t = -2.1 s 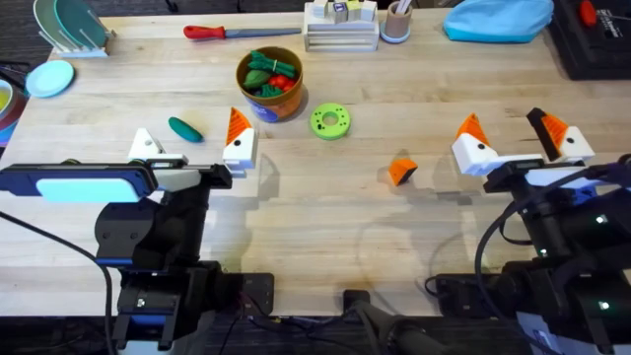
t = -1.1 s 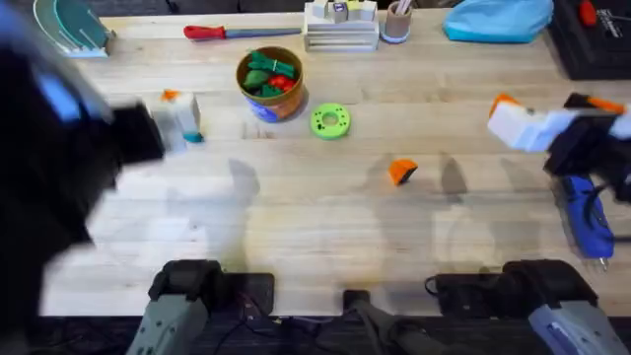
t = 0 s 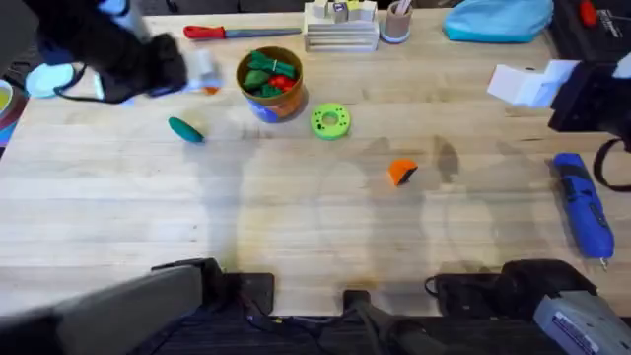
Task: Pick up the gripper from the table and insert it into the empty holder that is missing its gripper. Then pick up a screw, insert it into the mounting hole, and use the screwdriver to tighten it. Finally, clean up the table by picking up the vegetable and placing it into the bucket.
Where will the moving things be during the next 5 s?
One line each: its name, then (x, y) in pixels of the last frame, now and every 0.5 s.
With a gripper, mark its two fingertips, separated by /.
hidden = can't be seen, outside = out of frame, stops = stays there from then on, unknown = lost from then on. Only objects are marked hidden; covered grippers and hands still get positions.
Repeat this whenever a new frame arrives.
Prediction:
left gripper: (144, 98)/(213, 94) (278, 70)/(332, 93) (299, 72)/(353, 96) (234, 45)/(337, 84) (218, 58)/(331, 100) (235, 98)/(331, 134) (248, 129)/(331, 162) stops
right gripper: (499, 85)/(566, 85) (490, 103)/(550, 100) (484, 169)/(511, 166) (484, 175)/(509, 173) (484, 177)/(509, 176) (484, 177)/(509, 176) (481, 175)/(506, 173) (468, 160)/(492, 158) (455, 146)/(478, 143) (403, 172)/(428, 164) (392, 181)/(416, 173)

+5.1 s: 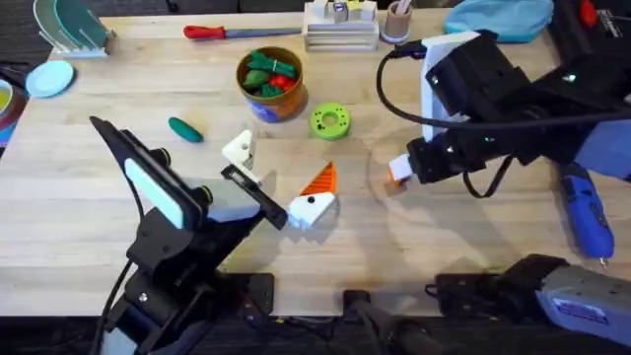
orange gripper finger piece: (402, 172) (399, 167) (380, 128) (339, 139) (308, 157) (294, 159) (287, 157) (281, 158) stops
left gripper: (248, 129)/(331, 162) (248, 129)/(331, 162) (248, 129)/(331, 162) (268, 140)/(343, 176) (278, 147)/(350, 183) (275, 144)/(348, 180) (273, 142)/(346, 179) (273, 143)/(347, 179) (271, 142)/(345, 175) (270, 141)/(344, 171) (300, 141)/(343, 170)
right gripper: (391, 182)/(415, 174) (397, 171)/(412, 171) (379, 130)/(388, 136) (342, 134)/(355, 144) (314, 148)/(329, 158) (300, 149)/(316, 160) (292, 147)/(307, 159) (285, 147)/(300, 160) (280, 145)/(298, 161) (276, 142)/(296, 161) (276, 132)/(300, 155)

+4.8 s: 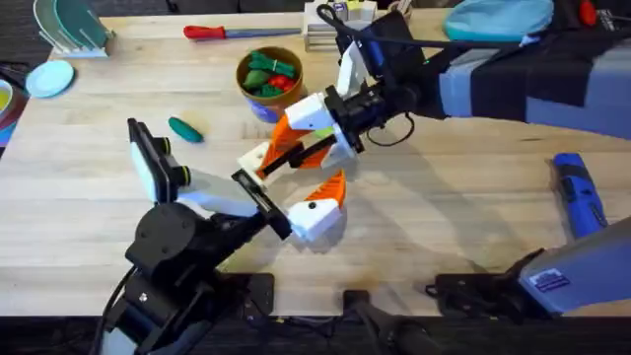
right gripper: (273, 139)/(296, 163) (280, 121)/(306, 144) (319, 120)/(351, 130) (320, 128)/(341, 131) (317, 114)/(330, 120) (312, 124)/(325, 128) (314, 124)/(322, 127) (315, 122)/(321, 125) (340, 92)/(345, 94) (370, 55)/(375, 55) (431, 43)/(435, 41)

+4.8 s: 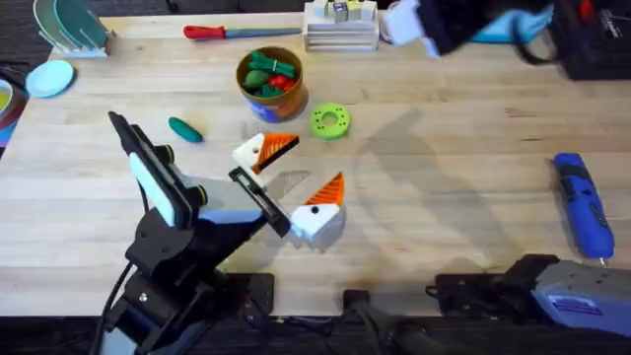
orange gripper finger piece: (273, 150) (273, 150) (273, 150) (273, 150) (276, 152) (290, 161) (304, 171) stops
left gripper: (299, 137)/(342, 172) (299, 137)/(342, 172) (299, 137)/(342, 172) (299, 137)/(342, 172) (302, 140)/(344, 176) (318, 154)/(353, 199) (334, 168)/(363, 222) stops
right gripper: (388, 34)/(393, 33) (494, 58)/(497, 53) (399, 90)/(402, 85) (304, 122)/(308, 117) (261, 142)/(266, 138) (272, 153)/(277, 150) (283, 165)/(288, 162) stops

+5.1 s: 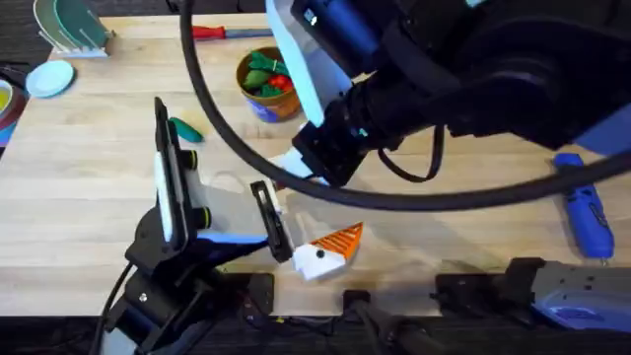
orange gripper finger piece: (304, 171) (304, 171) hidden hidden (304, 171) (304, 171) (309, 178) (314, 186) (318, 194) stops
small black screw: hidden hidden hidden hidden (287, 167) (287, 167) (290, 176) (293, 186) (297, 195) stops
left gripper: (334, 168)/(363, 222) (334, 168)/(363, 222) (334, 168)/(363, 222) (334, 168)/(363, 222) (334, 168)/(363, 222) (334, 168)/(363, 222) (339, 175)/(358, 213) (343, 183)/(353, 203) (347, 190)/(348, 194) stops
right gripper: (284, 168)/(289, 165) (284, 168)/(289, 165) (279, 173)/(290, 159) (262, 187)/(290, 144) (372, 134)/(424, 96) (459, 202)/(500, 148) (476, 184)/(529, 140) (492, 167)/(558, 132) (508, 149)/(588, 124) (528, 156)/(603, 140) (548, 163)/(618, 156)

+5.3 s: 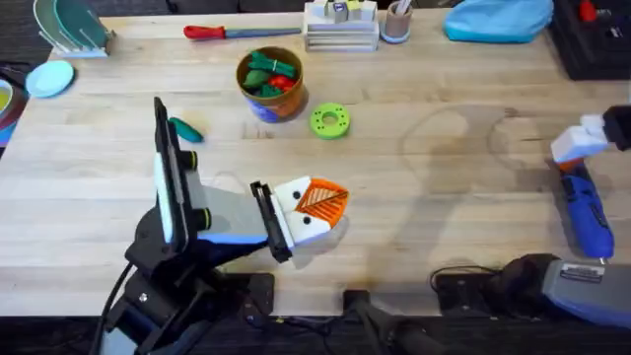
blue electric screwdriver: (585, 207) (585, 207) (584, 207) (583, 202) (588, 175) (592, 148) (583, 87) (550, 43) (424, 68) (326, 88) (321, 94)
right gripper: (560, 168)/(627, 166) (557, 186)/(619, 184) (541, 186)/(596, 186) (552, 181)/(596, 179) (567, 151)/(607, 154) (583, 122)/(619, 128) (594, 54)/(625, 58) (580, 3)/(606, 2) (453, 22)/(481, 4) (317, 63)/(348, 25) (303, 79)/(332, 41)

